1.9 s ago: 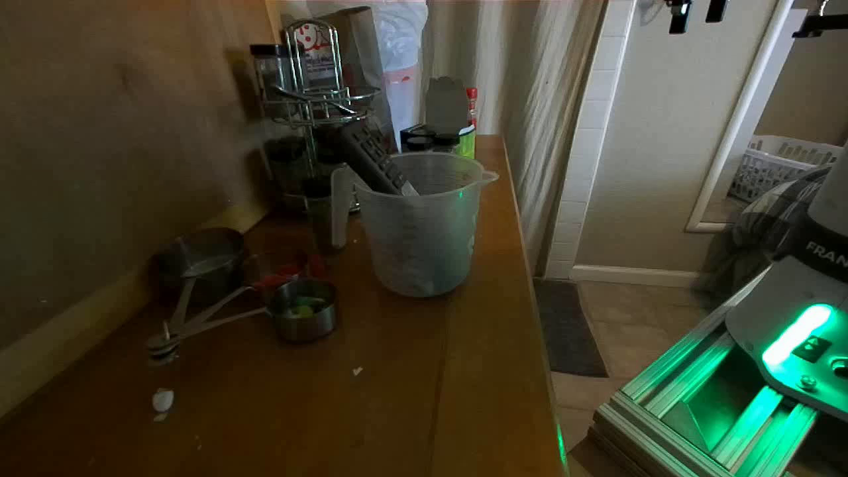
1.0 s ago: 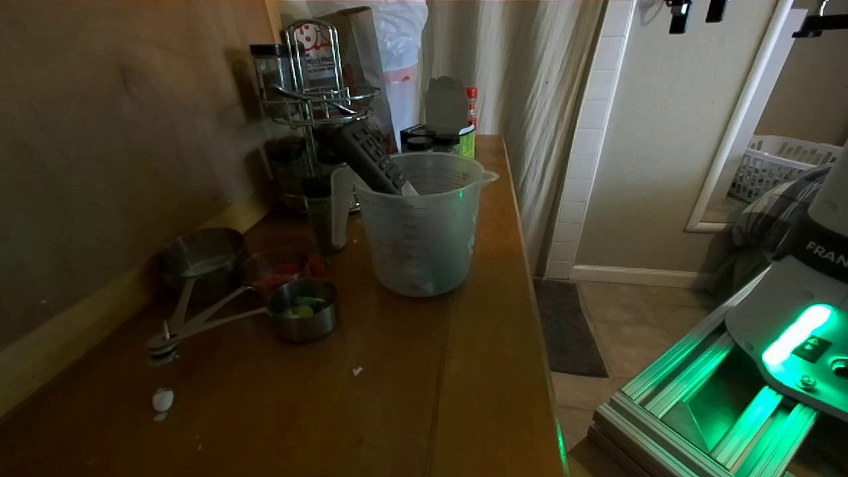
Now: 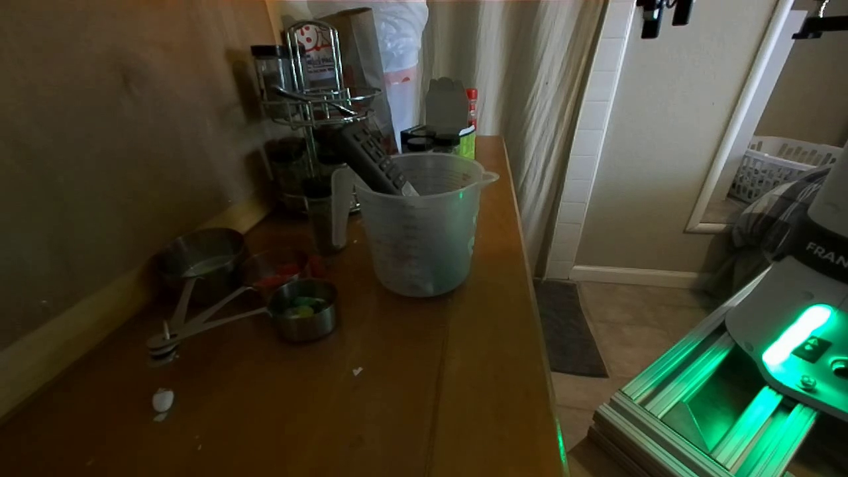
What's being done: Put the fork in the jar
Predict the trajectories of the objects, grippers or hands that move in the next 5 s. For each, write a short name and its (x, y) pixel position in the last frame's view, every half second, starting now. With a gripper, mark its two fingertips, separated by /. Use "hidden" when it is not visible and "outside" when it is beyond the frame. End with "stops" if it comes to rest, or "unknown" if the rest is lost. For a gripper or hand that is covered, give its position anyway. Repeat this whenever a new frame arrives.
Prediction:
gripper: (676, 21)/(647, 35) (587, 26)/(576, 45) (587, 27)/(575, 45) (539, 45)/(541, 64) (452, 55)/(467, 76) (401, 22)/(436, 42) (346, 11)/(404, 32) (339, 25)/(401, 46) (310, 51)/(374, 72) (283, 59)/(328, 78) (266, 85)/(306, 100)

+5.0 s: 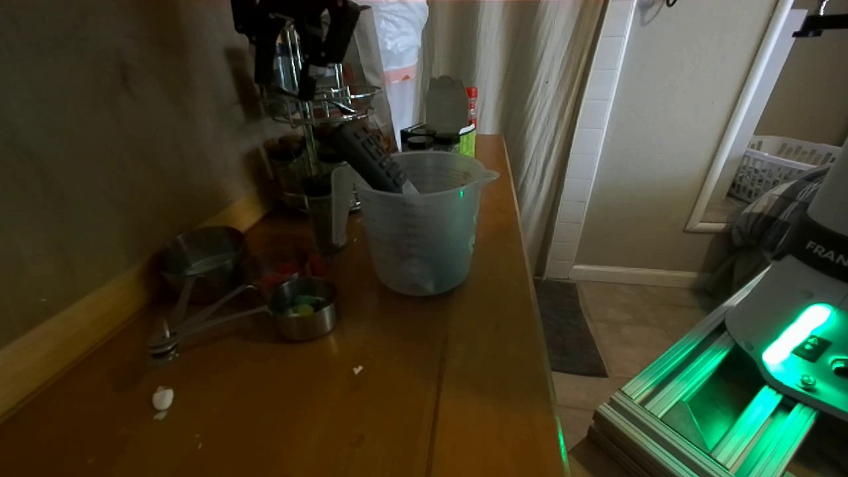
metal fork: (318, 101) (318, 101) (312, 101) (306, 87) (307, 58) (330, 38) (370, 32) (392, 15) (394, 0) (397, 2) (401, 13)
gripper: (266, 85)/(306, 100) (272, 89)/(309, 103) (279, 99)/(297, 106) (283, 96)/(287, 98) (279, 52)/(284, 55) (308, 39)/(312, 42) (303, 7)/(308, 10) outside outside outside outside

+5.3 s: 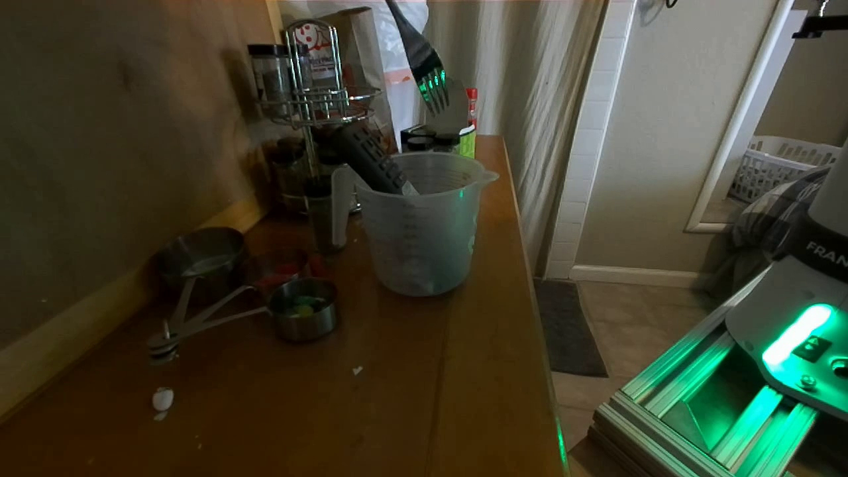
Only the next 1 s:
metal fork: (404, 24) (400, 34) (389, 172)

